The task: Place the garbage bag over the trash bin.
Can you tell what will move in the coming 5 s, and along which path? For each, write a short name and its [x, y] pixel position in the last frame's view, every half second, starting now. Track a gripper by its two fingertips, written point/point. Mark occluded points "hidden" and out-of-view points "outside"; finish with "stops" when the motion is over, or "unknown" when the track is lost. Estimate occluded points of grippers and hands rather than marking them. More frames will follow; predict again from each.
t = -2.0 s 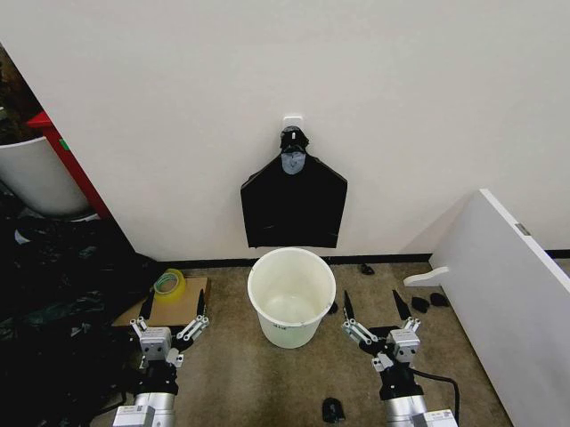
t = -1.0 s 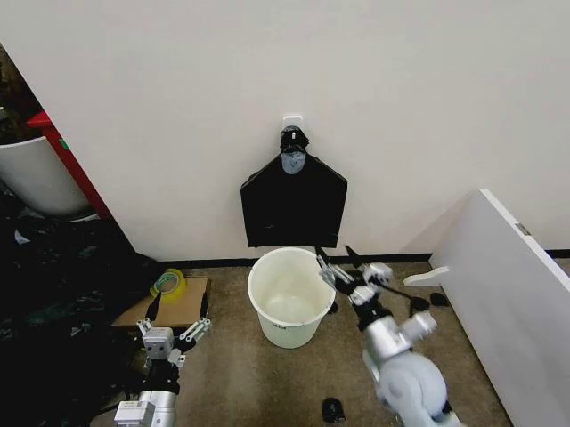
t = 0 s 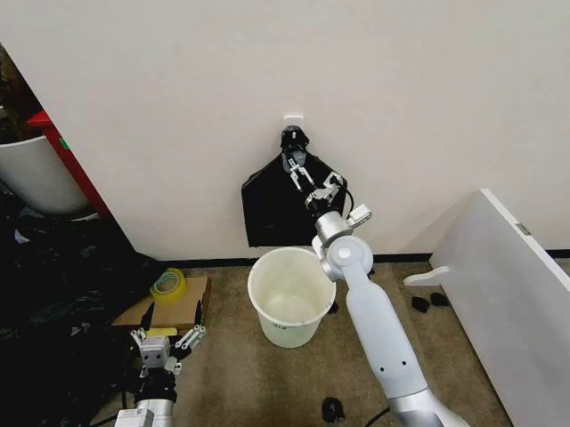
black garbage bag: [294, 201] [293, 199] [297, 207] [300, 215] [304, 223] [296, 233] [289, 242] [291, 236] [297, 228] stops
robot's left gripper: [154, 306]/[198, 303] [153, 305]/[197, 302] [152, 304]/[196, 300] [158, 303]/[201, 300] [160, 300]/[203, 297] [161, 298]/[203, 295] [159, 300]/[202, 297] [171, 271]/[215, 273] [215, 230]/[254, 246] [247, 221]/[280, 233] [263, 223]/[285, 230]
robot's right gripper: [299, 170]/[288, 154] [295, 165]/[291, 159] [294, 167]/[294, 167] [297, 216]/[297, 216] [291, 274]/[290, 274] [282, 320]/[282, 320] [279, 347]/[278, 347] [291, 302]/[291, 302] [282, 289]/[282, 289] [282, 286]/[282, 286] [285, 283]/[285, 283]

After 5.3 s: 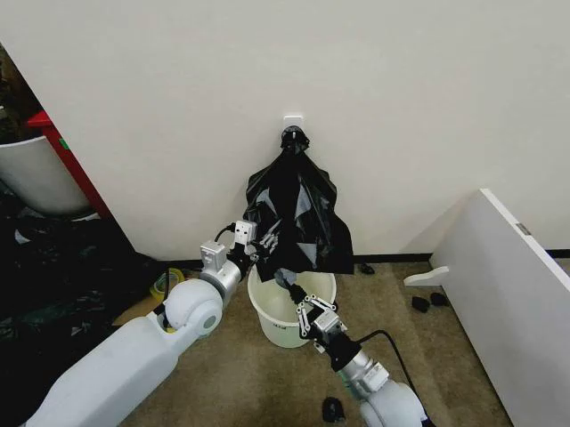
black garbage bag: [297, 226] [295, 225] [291, 224] [286, 224] [286, 223] [285, 222] [285, 225] [289, 246] [290, 256] [288, 251] [290, 260]
robot's left gripper: [268, 223]/[279, 226] [268, 219]/[268, 219] [265, 210]/[265, 210] [267, 215]/[268, 215] [269, 217]/[269, 217] [269, 217]/[269, 217] [261, 216]/[261, 216] [256, 232]/[256, 232] [258, 244]/[258, 244] [256, 228]/[256, 228] [257, 234]/[257, 234]
robot's right gripper: [286, 283]/[286, 283] [293, 280]/[291, 282] [352, 257]/[329, 264] [315, 236]/[281, 249] [301, 227]/[275, 235] [305, 226]/[300, 228] [307, 225]/[307, 225] [307, 231]/[307, 231] [302, 249]/[302, 249] [275, 216]/[275, 216] [273, 235]/[273, 235]

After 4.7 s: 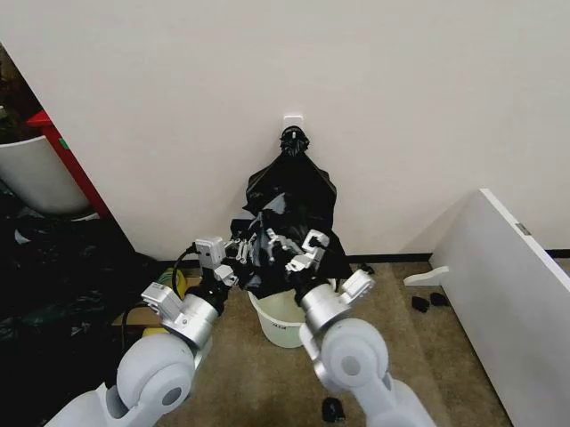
black garbage bag: [288, 249] [291, 268] [294, 284] [294, 292] [294, 298] [292, 300] [289, 306] stops
robot's left gripper: [256, 224]/[256, 224] [256, 246]/[256, 246] [254, 263]/[255, 263] [242, 289]/[242, 289] [237, 297]/[237, 297] [236, 294]/[236, 294] [231, 306]/[231, 306] [226, 307]/[227, 307] [223, 305]/[235, 304] [204, 304]/[233, 304] [203, 301]/[233, 300]
robot's right gripper: [263, 222]/[263, 222] [296, 256]/[296, 256] [318, 282]/[317, 282] [334, 300]/[334, 300] [335, 305]/[335, 305] [334, 301]/[334, 301] [334, 318]/[334, 318] [336, 314]/[336, 314] [342, 318]/[330, 316] [353, 320]/[322, 318] [355, 320]/[320, 317]

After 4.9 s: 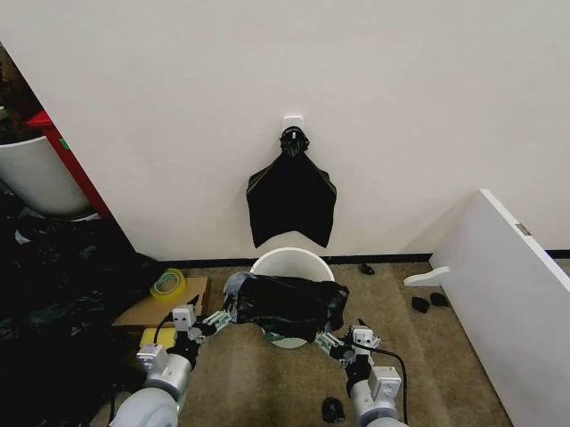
robot's left gripper: [199, 298]/[230, 296] [219, 300]/[242, 299] [215, 296]/[229, 304] [220, 300]/[239, 306] [225, 302]/[244, 310] [224, 301]/[243, 309] [223, 301]/[243, 315] [227, 305]/[248, 324] [219, 298]/[240, 312] [201, 280]/[225, 291] [183, 266]/[215, 274]
robot's right gripper: [356, 319]/[320, 317] [354, 321]/[319, 319] [353, 321]/[318, 319] [321, 291]/[288, 304] [304, 274]/[283, 290] [292, 280]/[287, 284] [299, 280]/[299, 280] [305, 281]/[305, 282] [300, 278]/[296, 279] [308, 280]/[284, 290] [339, 260]/[309, 273]

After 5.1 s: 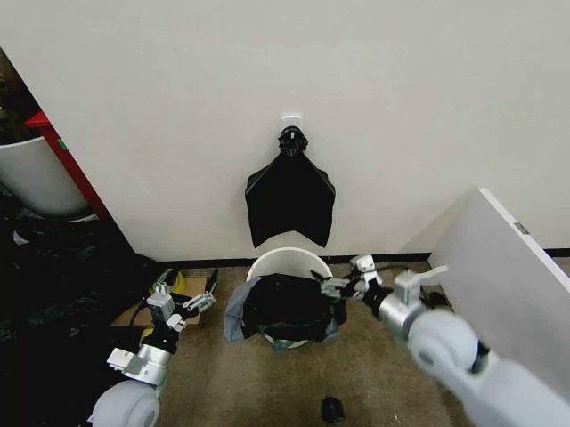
black garbage bag: [287, 309] [287, 309] [287, 309] [287, 309] [281, 308] [287, 300] [284, 297] [281, 293] [278, 292] [276, 296] [273, 300]
white trash bin: [290, 297] [290, 297] [290, 297] [290, 297] [287, 295] [296, 288] [298, 289] [300, 291] [301, 293] [298, 298] [294, 302]
robot's left gripper: [178, 266]/[212, 271] [172, 291]/[209, 291] [182, 293]/[218, 294] [180, 290]/[217, 290] [180, 290]/[217, 290] [176, 289]/[212, 288] [179, 287]/[215, 287] [178, 290]/[214, 288] stops
robot's right gripper: [343, 255]/[315, 268] [330, 247]/[308, 258] [317, 251]/[300, 263] [307, 254]/[299, 260] [303, 259]/[302, 259] [317, 256]/[317, 256] [331, 262]/[331, 262] [341, 273]/[340, 273] [336, 283]/[336, 283] [334, 289]/[334, 289] [332, 294]/[332, 294]

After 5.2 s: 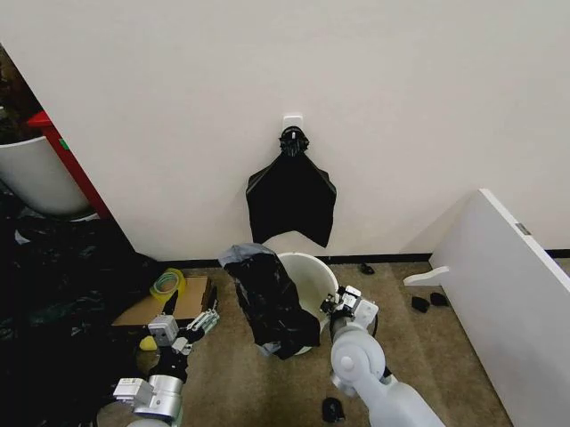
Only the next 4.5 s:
robot's left gripper: [177, 293]/[213, 290] [182, 297]/[218, 294] [190, 290]/[225, 289] [199, 296]/[234, 295] [238, 296]/[270, 296] [243, 304]/[273, 300] [242, 309]/[265, 303] [254, 310]/[269, 304] [257, 306]/[258, 306] [241, 300]/[241, 300]
robot's right gripper: [332, 296]/[329, 294] [352, 285]/[330, 280] [298, 293]/[267, 300] [291, 294]/[277, 298] [291, 292]/[291, 293] [295, 287]/[295, 287] [296, 289]/[296, 289] [298, 289]/[298, 289] [300, 289]/[300, 289] [310, 282]/[310, 282]

